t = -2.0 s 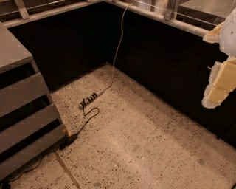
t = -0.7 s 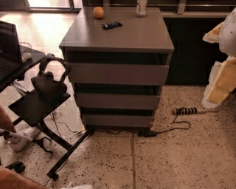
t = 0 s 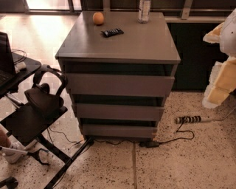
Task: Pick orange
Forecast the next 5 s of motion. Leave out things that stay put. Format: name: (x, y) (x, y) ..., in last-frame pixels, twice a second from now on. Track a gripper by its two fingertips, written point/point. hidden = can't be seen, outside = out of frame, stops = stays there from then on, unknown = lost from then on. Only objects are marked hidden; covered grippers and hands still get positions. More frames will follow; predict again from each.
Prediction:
orange: (98, 18) (97, 23) (96, 28) (96, 35) (95, 41) (94, 48) stops
robot gripper: (208, 105)/(204, 39) (208, 105)/(203, 38) (207, 105)/(203, 38) (208, 105)/(203, 39) (208, 105)/(203, 39) (208, 105)/(203, 38) (191, 97)/(191, 34) (167, 87)/(173, 30) (143, 78)/(156, 32) (120, 70)/(139, 33) (107, 62)/(128, 31)

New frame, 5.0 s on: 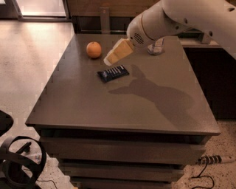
orange: (94, 50) (94, 50) (94, 50) (94, 50) (94, 50) (94, 50) (93, 50) (91, 50) (89, 49) (87, 49) (87, 45)
robot gripper: (107, 62)/(128, 31) (103, 62)/(123, 32) (94, 61)/(113, 34) (87, 60)/(106, 36) (83, 60)/(101, 38) (83, 62)/(100, 41) (84, 59)/(97, 43) (85, 56)/(93, 45) (83, 55)/(91, 44) (81, 54)/(90, 43) (81, 51)/(90, 39)

